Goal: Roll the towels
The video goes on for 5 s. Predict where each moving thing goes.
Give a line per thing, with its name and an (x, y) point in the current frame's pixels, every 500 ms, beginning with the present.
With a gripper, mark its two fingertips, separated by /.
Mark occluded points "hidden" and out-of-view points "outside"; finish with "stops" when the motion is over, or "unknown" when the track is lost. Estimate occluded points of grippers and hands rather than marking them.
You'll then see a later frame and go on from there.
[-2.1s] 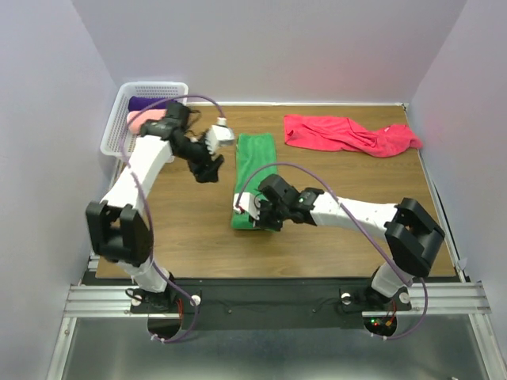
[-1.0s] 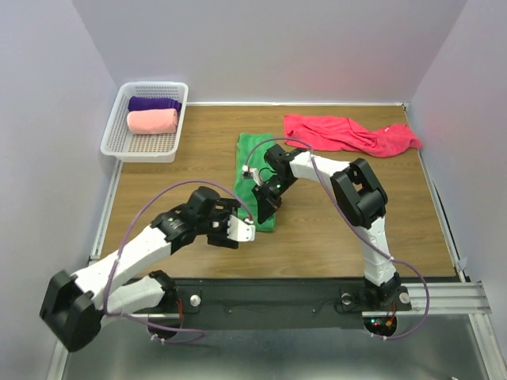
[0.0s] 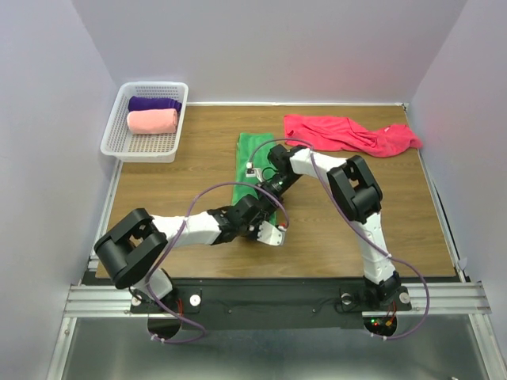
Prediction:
green towel: (255, 180) (256, 184) (257, 187) (256, 186) (256, 186) (257, 187) (261, 192) (264, 200) stops
robot's left gripper: (252, 221)/(252, 224) (256, 231)/(255, 235) (256, 228)/(256, 229) (256, 227)/(256, 228) (256, 227)/(256, 228) (252, 216)/(252, 222) (208, 165)/(212, 176) (199, 169)/(207, 187) (228, 214)/(224, 238) (263, 238)/(255, 258) (265, 228)/(261, 246)
robot's right gripper: (260, 222)/(261, 221) (291, 154)/(300, 146) (300, 193)/(309, 170) (274, 242)/(275, 214) (266, 237)/(266, 213) (265, 229)/(265, 224) (273, 239)/(274, 236) (267, 245)/(268, 242) (268, 242)/(269, 241) stops

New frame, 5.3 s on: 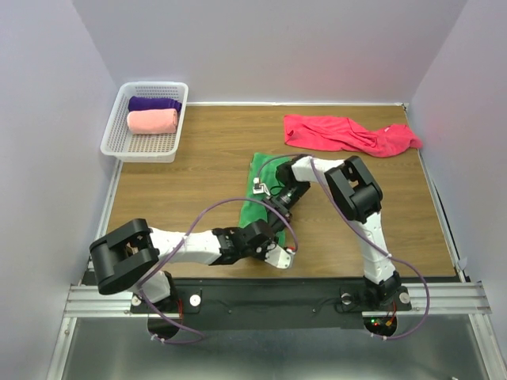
robot's left gripper: (262, 236)/(261, 242) (267, 237)/(266, 242) (267, 232)/(266, 237) (266, 229)/(266, 231) (266, 227)/(266, 229) (265, 225)/(265, 228) (237, 178)/(239, 191) (200, 149)/(214, 176) (244, 217)/(240, 245) (264, 219)/(256, 244) (263, 225)/(259, 237)
robot's right gripper: (270, 238)/(273, 238) (293, 163)/(302, 156) (318, 184)/(331, 166) (288, 231)/(291, 205) (271, 244)/(275, 218) (270, 234)/(271, 226) (272, 239)/(273, 232) (272, 238)/(273, 233) (270, 234)/(271, 233) stops

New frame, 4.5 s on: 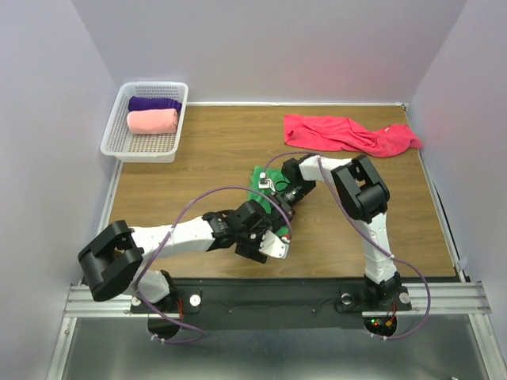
robot's left gripper: (263, 221)/(255, 246) (264, 222)/(260, 237) (257, 227)/(256, 234) (260, 218)/(259, 223) (260, 218)/(259, 221) (260, 217)/(259, 221) (258, 214)/(257, 221) (224, 165)/(226, 179) (214, 173)/(220, 200) (249, 212)/(244, 238) (266, 217)/(260, 237)
robot's right gripper: (270, 234)/(272, 234) (271, 233)/(273, 234) (279, 208)/(284, 209) (302, 189)/(313, 176) (284, 232)/(288, 205) (271, 235)/(273, 208) (269, 226)/(270, 219) (273, 230)/(274, 224) (269, 225)/(270, 222) (273, 225)/(274, 225) (274, 228)/(275, 228)

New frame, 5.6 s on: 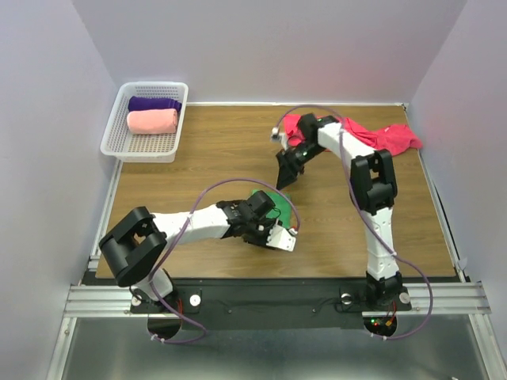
robot's left gripper: (266, 231)/(263, 241) (269, 223)/(267, 232) (267, 218)/(268, 222) (267, 218)/(268, 222) (267, 218)/(267, 222) (220, 163)/(226, 177) (184, 141)/(199, 165) (232, 208)/(230, 235) (260, 210)/(253, 234) (261, 214)/(259, 227) (263, 220)/(261, 231)
robot's right gripper: (277, 189)/(281, 183) (314, 161)/(326, 147) (294, 223)/(300, 197) (279, 236)/(281, 209) (276, 228)/(276, 218) (275, 229)/(275, 221) (269, 225)/(269, 220) (271, 226)/(272, 225) (273, 229)/(273, 228) (274, 226)/(275, 224) (303, 173)/(309, 168)

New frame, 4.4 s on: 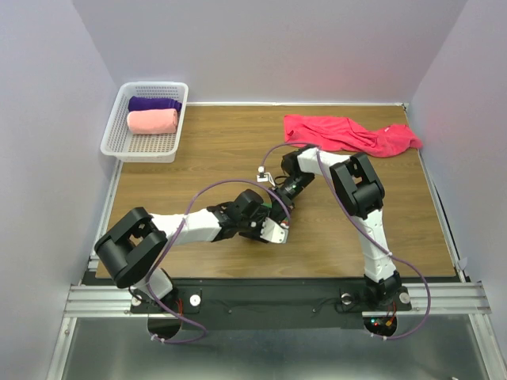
green towel: (265, 218) (265, 221) (266, 220) (265, 217) (265, 214) (263, 212) (262, 210) (258, 211) (254, 212) (251, 213) (252, 216)
robot's left gripper: (261, 212)/(258, 227) (263, 222)/(260, 234) (264, 217)/(263, 225) (263, 215)/(263, 221) (263, 215)/(263, 220) (263, 215)/(262, 220) (245, 197)/(246, 209) (200, 168)/(208, 194) (238, 215)/(234, 241) (253, 205)/(250, 230) (256, 207)/(252, 231)
robot's right gripper: (274, 228)/(274, 227) (287, 185)/(291, 181) (316, 187)/(327, 169) (291, 222)/(297, 195) (280, 227)/(286, 201) (278, 232)/(281, 207) (277, 218)/(278, 212) (273, 216)/(274, 211) (266, 219)/(266, 214) (263, 223)/(263, 218) (262, 229)/(263, 225)

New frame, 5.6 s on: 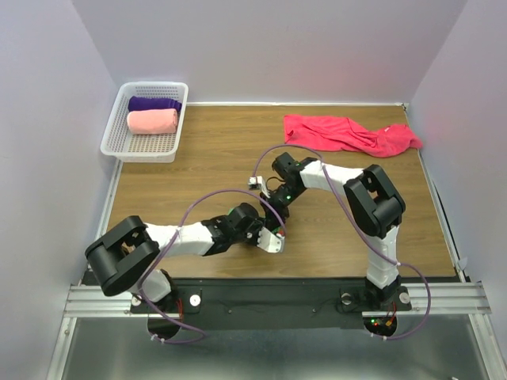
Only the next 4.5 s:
green towel: (253, 221) (239, 228) (176, 135) (130, 105) (144, 124) (149, 135) (150, 140) (150, 143) stops
robot's left gripper: (257, 218)/(255, 229) (240, 223)/(239, 234) (179, 136)/(182, 148) (127, 102)/(129, 114) (146, 120)/(146, 130) (151, 129)/(151, 139) (156, 131)/(156, 141) (156, 128)/(156, 145) (155, 131)/(154, 153) (150, 131)/(148, 153)
robot's right gripper: (266, 233)/(266, 229) (285, 201)/(288, 192) (296, 189)/(302, 181) (296, 192)/(302, 184) (296, 196)/(302, 189) (295, 198)/(301, 192) (295, 199)/(301, 194) (295, 197)/(302, 192) stops

